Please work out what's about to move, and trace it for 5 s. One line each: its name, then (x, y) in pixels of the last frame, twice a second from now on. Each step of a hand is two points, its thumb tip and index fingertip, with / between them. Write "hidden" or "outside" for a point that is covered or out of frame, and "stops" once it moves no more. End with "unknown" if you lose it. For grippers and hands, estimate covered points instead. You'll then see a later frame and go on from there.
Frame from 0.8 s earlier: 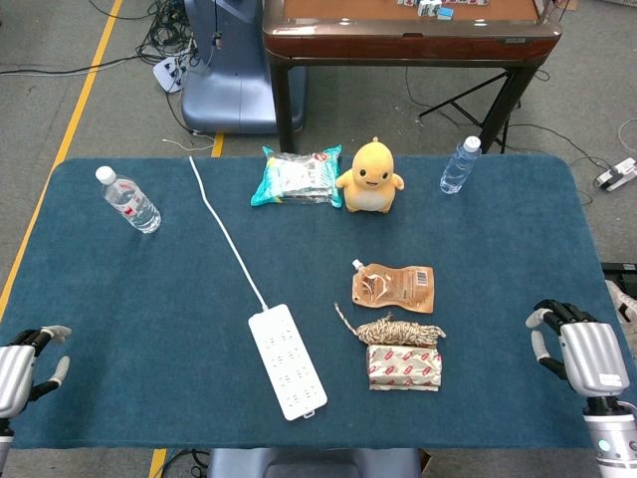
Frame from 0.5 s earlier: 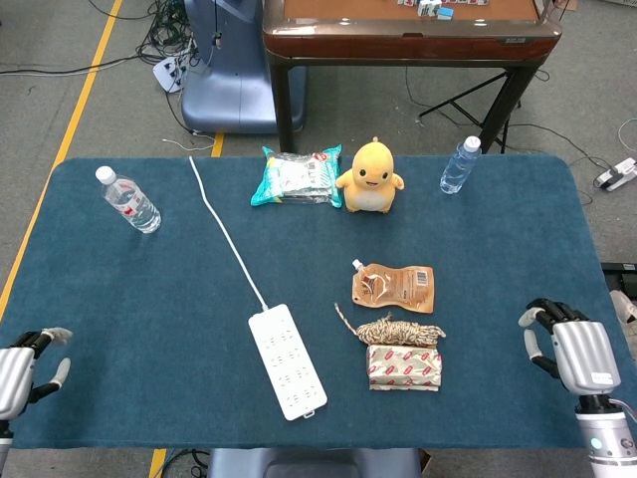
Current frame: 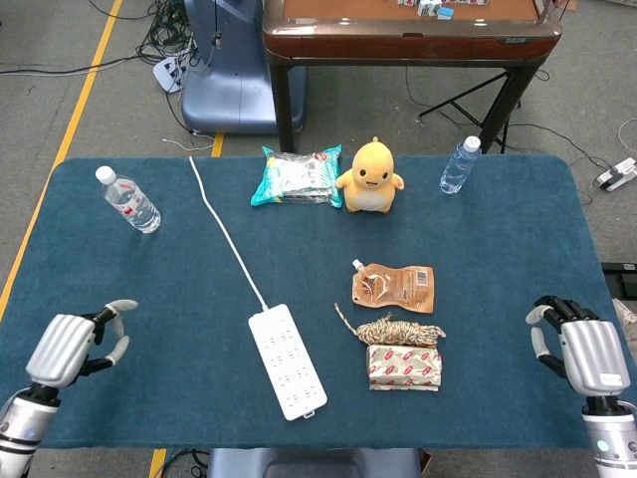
left robot hand: (127, 338)/(137, 305) (184, 338)/(205, 307) (232, 341)/(259, 313) (257, 346)/(284, 322) (261, 346)/(285, 324) (253, 344)/(276, 324) (250, 345)/(273, 324) (250, 346)/(274, 325) (245, 343)/(268, 321) (214, 333)/(235, 307) (178, 323)/(198, 293)

